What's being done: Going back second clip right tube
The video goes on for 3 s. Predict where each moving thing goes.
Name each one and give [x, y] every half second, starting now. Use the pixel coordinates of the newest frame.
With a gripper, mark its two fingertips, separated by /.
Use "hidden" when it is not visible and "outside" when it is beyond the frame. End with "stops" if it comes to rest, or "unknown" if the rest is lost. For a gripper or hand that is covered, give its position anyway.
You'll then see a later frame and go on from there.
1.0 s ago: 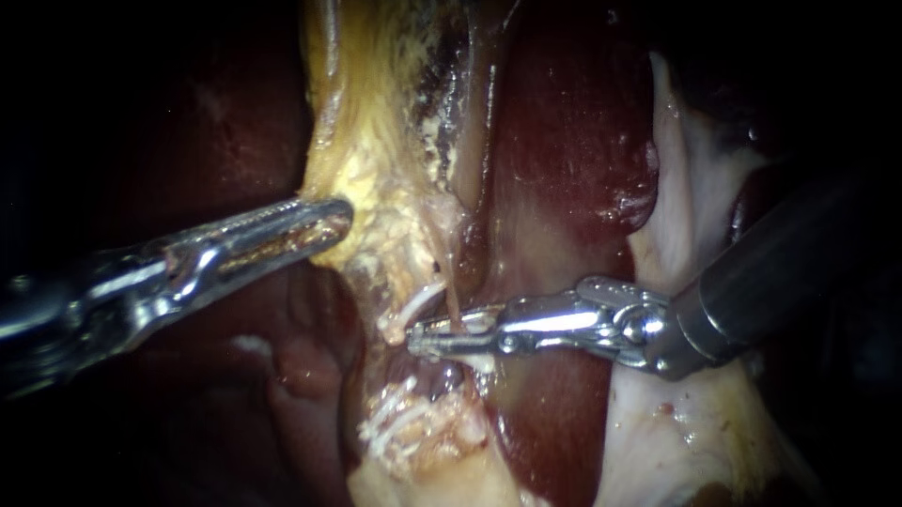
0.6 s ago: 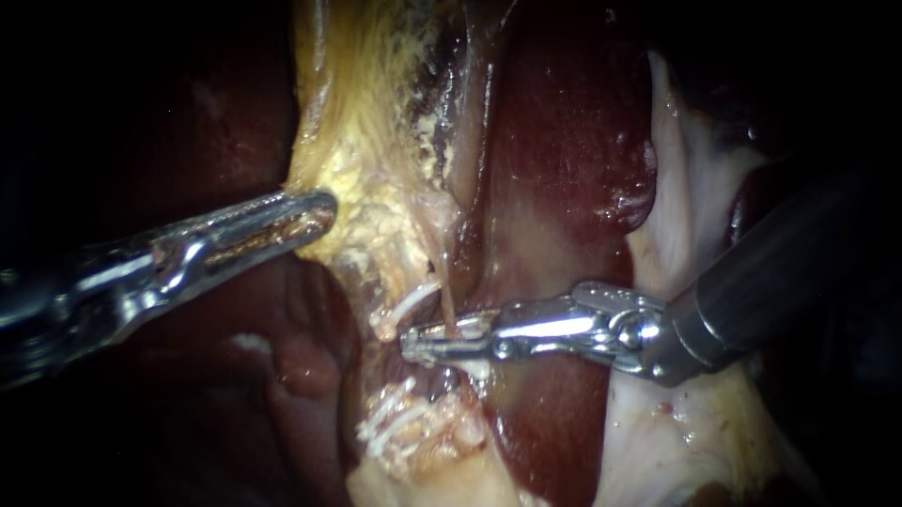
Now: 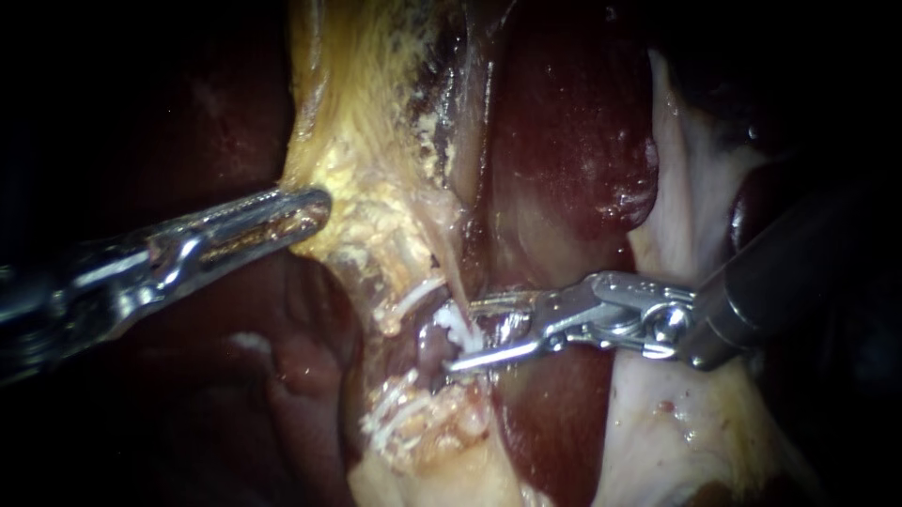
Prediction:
white surgical clip: [458, 327] [449, 348] [448, 343] [448, 340] [447, 345] [459, 347] [471, 349]
yellowish gallbladder tissue: [375, 132] [375, 132] [375, 132] [375, 132] [375, 132] [400, 131] [427, 130]
left gripper: [327, 196]/[327, 214] [327, 196]/[327, 214] [327, 196]/[327, 214] [327, 196]/[327, 214] [327, 196]/[327, 214] [368, 194]/[370, 212] [413, 192]/[417, 210]
right gripper: [441, 306]/[448, 368] [420, 333]/[418, 405] [423, 315]/[425, 383] [494, 294]/[503, 365] [537, 235]/[550, 327] [542, 234]/[554, 327] [544, 236]/[557, 331]

